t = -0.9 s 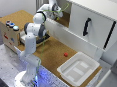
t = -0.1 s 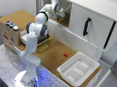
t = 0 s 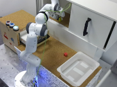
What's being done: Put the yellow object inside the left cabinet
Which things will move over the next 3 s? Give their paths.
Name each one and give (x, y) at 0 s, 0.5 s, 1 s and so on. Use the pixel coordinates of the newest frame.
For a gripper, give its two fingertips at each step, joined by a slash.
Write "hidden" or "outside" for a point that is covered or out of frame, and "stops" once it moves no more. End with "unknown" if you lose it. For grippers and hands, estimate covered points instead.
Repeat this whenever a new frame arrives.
gripper: (62, 17)/(58, 15) (59, 16)/(55, 14) (53, 18)/(48, 16) (45, 21)/(40, 19) (42, 24)/(36, 22) (43, 28)/(37, 27) (46, 33)/(40, 31)

